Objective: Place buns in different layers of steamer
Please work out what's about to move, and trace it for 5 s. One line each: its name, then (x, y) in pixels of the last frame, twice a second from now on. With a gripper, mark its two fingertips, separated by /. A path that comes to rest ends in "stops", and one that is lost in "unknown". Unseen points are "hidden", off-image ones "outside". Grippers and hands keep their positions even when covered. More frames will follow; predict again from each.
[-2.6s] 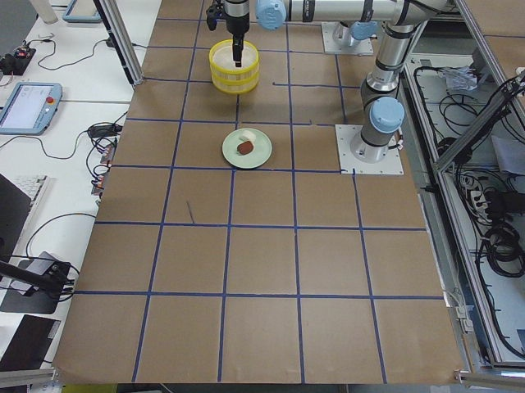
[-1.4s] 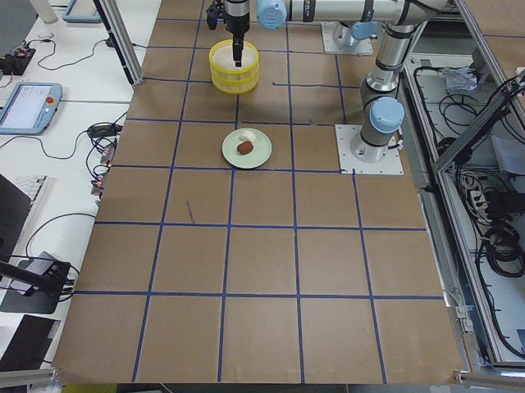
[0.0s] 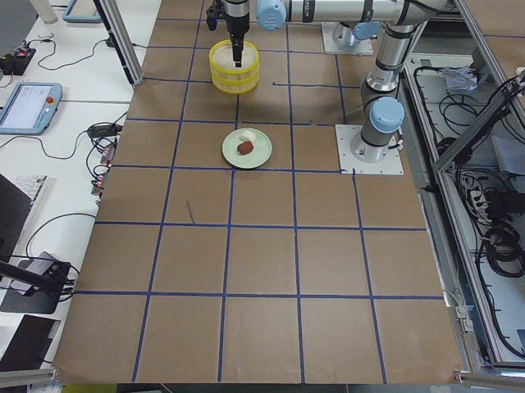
white bun: (247, 136) (247, 136) (247, 136) (247, 136) (247, 136) (247, 136) (247, 136) (247, 136) (246, 134) (239, 114) (233, 91)
yellow steamer tier: (235, 61) hidden hidden hidden (252, 0) hidden hidden hidden hidden hidden hidden
robot's left gripper: (239, 68)/(241, 52) (239, 68)/(241, 52) (238, 77)/(240, 60) (228, 110)/(232, 94) (229, 129)/(237, 113) (234, 137)/(244, 121) (241, 139)/(250, 122) (242, 142)/(252, 127) (248, 144)/(252, 137) (241, 131)/(241, 130) (235, 95)/(235, 93)
robot's right gripper: (236, 49)/(236, 46) (234, 43)/(234, 41) (237, 9)/(237, 8) outside outside stops

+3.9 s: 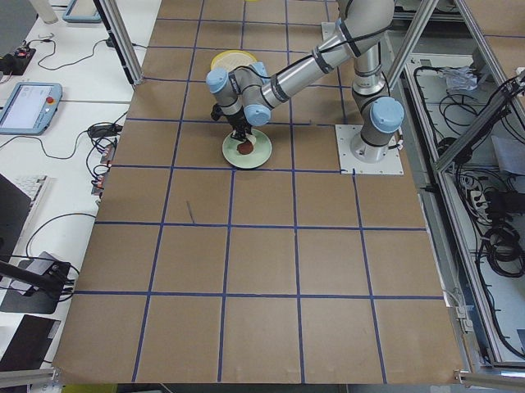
white bun: (247, 136) (240, 117) (233, 95) (232, 57) (235, 63) stops
robot's left gripper: (248, 144)/(252, 136) (242, 134)/(243, 132) (235, 99)/(235, 98) (232, 61)/(232, 60) (238, 63)/(237, 57) (239, 66)/(235, 50) (239, 62)/(235, 45) (234, 68)/(231, 51) (231, 100)/(230, 83) (239, 140)/(239, 122) (246, 153)/(246, 136)
robot's right gripper: outside outside outside outside outside outside outside outside outside outside (240, 14)/(240, 13)

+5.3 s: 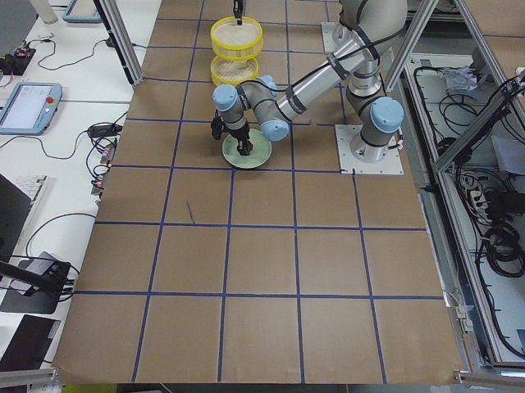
brown bun: (245, 147) (241, 147) (236, 126) (231, 103) (227, 85) (227, 84) (227, 83) (227, 83) (227, 82) (225, 73) (223, 64)
yellow steamer tier: (237, 38) (238, 42) (237, 48) (236, 54) (235, 59) stops
robot's left gripper: (248, 155)/(248, 139) (245, 151)/(246, 146) (235, 127)/(235, 124) (231, 93)/(231, 91) (231, 86)/(231, 84) (231, 85)/(230, 83) (231, 85)/(230, 83) (230, 85)/(230, 84) (231, 85)/(230, 84) (228, 80)/(228, 79) (227, 64)/(227, 62)
robot's right gripper: (241, 26)/(241, 25) (241, 30)/(242, 29) (240, 30)/(240, 29) (236, 38)/(237, 37) (238, 43)/(238, 42) (240, 46)/(241, 44) (239, 45)/(239, 44) (239, 45)/(239, 44) (239, 46)/(239, 44) (236, 44)/(238, 39) (236, 15)/(240, 4)

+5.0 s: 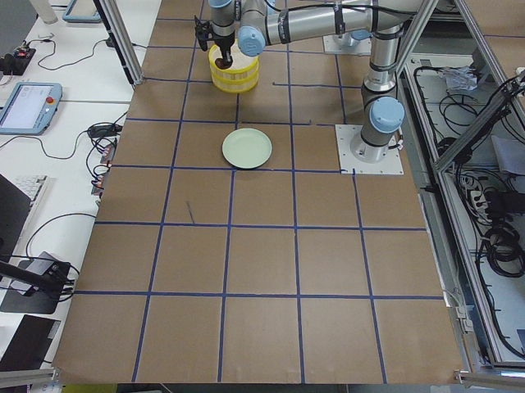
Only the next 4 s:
brown bun: (223, 63) (225, 58) (228, 52) (230, 47) (233, 56) stops
robot's left gripper: (228, 62)/(227, 61) (231, 51)/(230, 50) (233, 56)/(230, 49) (235, 56)/(230, 42) (234, 48)/(229, 33) (240, 63)/(237, 47) (255, 68)/(253, 51) (255, 65)/(255, 48) (251, 64)/(253, 48)
robot's right gripper: (237, 12)/(241, 2) outside outside outside outside stops

